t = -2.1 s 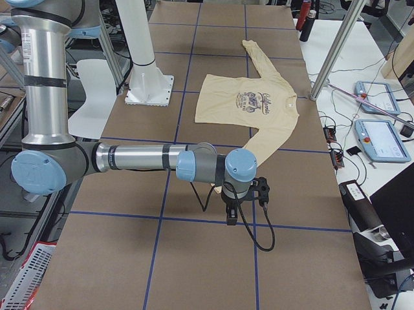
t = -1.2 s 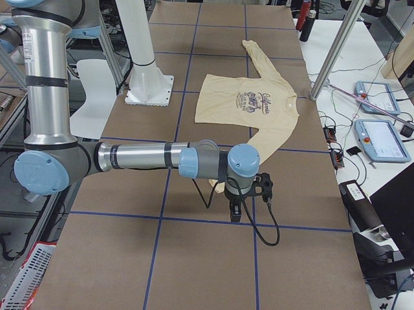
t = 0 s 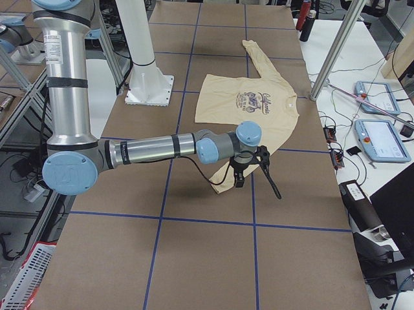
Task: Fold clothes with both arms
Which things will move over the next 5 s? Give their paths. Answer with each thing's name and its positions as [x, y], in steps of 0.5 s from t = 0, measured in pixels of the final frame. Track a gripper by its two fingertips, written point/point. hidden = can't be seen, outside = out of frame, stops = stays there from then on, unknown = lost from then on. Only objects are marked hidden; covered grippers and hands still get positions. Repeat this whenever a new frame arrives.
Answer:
robot's right gripper: [234, 165]/[236, 184] [230, 168]/[232, 185] [224, 171]/[227, 188] [219, 176]/[222, 193] [219, 179]/[221, 194] [219, 182]/[221, 193] [218, 183]/[220, 193] [218, 185]/[220, 194] [220, 187]/[220, 188] [227, 174]/[227, 174] [247, 135]/[247, 135]

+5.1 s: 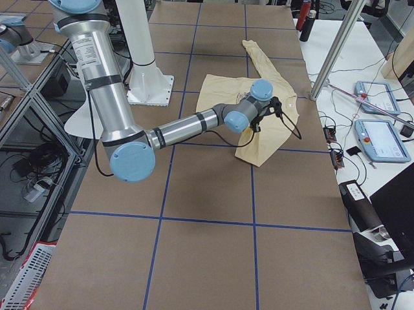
robot's left gripper: [240, 0]/[236, 4] [240, 0]/[236, 4] outside/[236, 3] outside/[236, 3] [240, 0]/[236, 4] [240, 0]/[237, 4] [240, 0]/[237, 4] [240, 0]/[237, 4] outside/[242, 4] [245, 13]/[245, 18] [246, 28]/[248, 35]
robot's right gripper: [252, 127]/[252, 127] [269, 90]/[269, 90] [277, 61]/[277, 62] [272, 59]/[273, 60] [266, 71]/[266, 71] [264, 75]/[264, 75] [267, 71]/[267, 72] [272, 61]/[273, 70] [272, 58]/[273, 70] [270, 71]/[270, 82] [264, 83]/[265, 94]

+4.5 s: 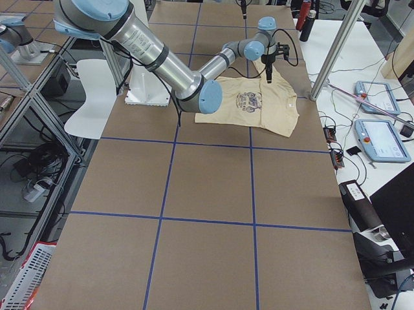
robot's left gripper: [244, 14]/[245, 19] [247, 29]/[248, 35] [251, 34]/[252, 40] [250, 38]/[251, 44] [250, 40]/[250, 45] [249, 40]/[249, 45] [249, 40]/[249, 45] [250, 41]/[250, 45] [250, 42]/[250, 44] [250, 43]/[250, 43] [251, 39]/[251, 39]
robot's right gripper: [269, 72]/[269, 83] [264, 83]/[265, 95] [262, 86]/[262, 98] stops

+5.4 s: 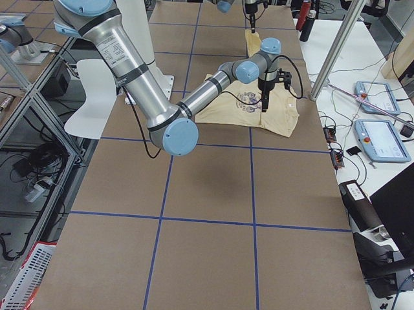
robot's left gripper: [253, 33]/[253, 33] [262, 26]/[262, 26] [269, 30]/[269, 30] [269, 42]/[269, 42] [270, 54]/[270, 54] [273, 66]/[273, 66] [264, 83]/[264, 83] [262, 92]/[262, 92] [257, 97]/[257, 97] [255, 99]/[255, 99] [251, 99]/[253, 100]
robot's right gripper: [264, 99]/[264, 112] [254, 117]/[255, 130] [249, 123]/[250, 137] [249, 122]/[251, 136] [250, 122]/[251, 135] [250, 123]/[251, 136] [250, 123]/[252, 136] [250, 124]/[252, 137] [252, 124]/[253, 137] stops

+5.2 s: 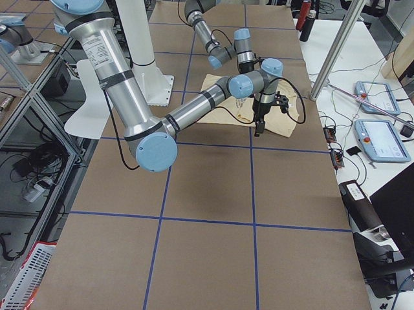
robot's left gripper: [250, 98]/[252, 99] [247, 92]/[249, 93] [238, 77]/[240, 79] [234, 64]/[236, 66] [235, 62]/[236, 65] [236, 61]/[237, 64] [236, 61]/[237, 64] [235, 61]/[237, 64] [223, 65]/[224, 70] [210, 71]/[210, 78] [209, 72]/[209, 79]
robot's right gripper: [254, 122]/[256, 136] [253, 115]/[254, 130] [238, 106]/[237, 120] [217, 108]/[215, 122] [204, 110]/[201, 123] [201, 112]/[199, 123] [200, 117]/[199, 121] [199, 116]/[199, 116] [198, 111]/[197, 112] stops

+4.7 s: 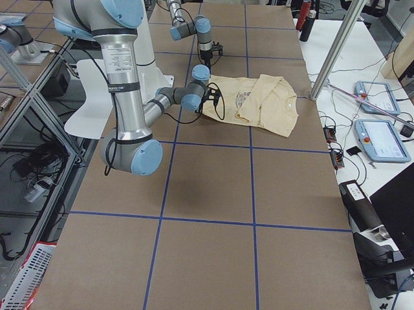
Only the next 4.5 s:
pale yellow long-sleeve shirt: [251, 103] [251, 103] [251, 103] [251, 103] [251, 102] [250, 102] [245, 101] [235, 101] stops
robot's left gripper: [209, 72]/[209, 78] [208, 72]/[209, 79] [208, 72]/[209, 79] [208, 74]/[209, 79] [208, 76]/[208, 78] [208, 75]/[208, 75] [204, 69]/[204, 69] [193, 70]/[193, 70] [183, 69]/[183, 69] [194, 65]/[194, 65]
robot's right gripper: [199, 111]/[199, 111] [201, 111]/[201, 112] [202, 111]/[202, 112] [202, 111]/[202, 112] [203, 111]/[203, 112] [203, 112]/[203, 112] [199, 111]/[199, 112] [184, 112]/[184, 112] [174, 111]/[174, 112] [185, 107]/[185, 108]

